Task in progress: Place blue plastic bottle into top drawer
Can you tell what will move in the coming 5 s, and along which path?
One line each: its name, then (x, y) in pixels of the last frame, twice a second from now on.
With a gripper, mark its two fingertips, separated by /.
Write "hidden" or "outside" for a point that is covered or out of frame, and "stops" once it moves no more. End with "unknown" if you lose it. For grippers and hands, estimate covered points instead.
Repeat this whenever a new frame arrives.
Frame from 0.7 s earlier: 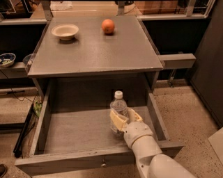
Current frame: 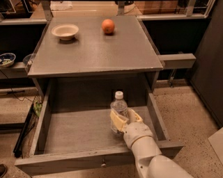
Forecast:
clear plastic water bottle: (119, 114) (120, 115) (120, 116) (120, 117) (121, 115) (122, 113) (123, 110) (123, 106) (124, 103) (126, 100) (128, 97)
robot gripper: (112, 112)/(128, 110) (113, 113)/(129, 111) (113, 114)/(129, 112) (114, 114)/(130, 112) (115, 112)/(131, 111) (115, 110)/(131, 109) (116, 107)/(132, 106) (116, 104)/(132, 103) (117, 100)/(133, 99) (119, 98)/(135, 97) (121, 95)/(137, 95)

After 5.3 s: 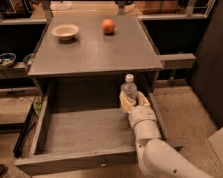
clear plastic water bottle: (129, 96) (130, 99) (132, 103) (136, 110) (138, 115) (139, 119) (139, 121) (139, 122) (138, 123) (140, 123) (141, 122)
robot gripper: (122, 94)/(138, 93) (123, 97)/(139, 97) (124, 101)/(141, 101) (129, 107)/(145, 108) (131, 111)/(148, 113) (133, 115)/(149, 117) (133, 117)/(149, 119) (132, 118)/(149, 121) (132, 119)/(149, 121) (133, 119)/(151, 122) (135, 119)/(153, 122)

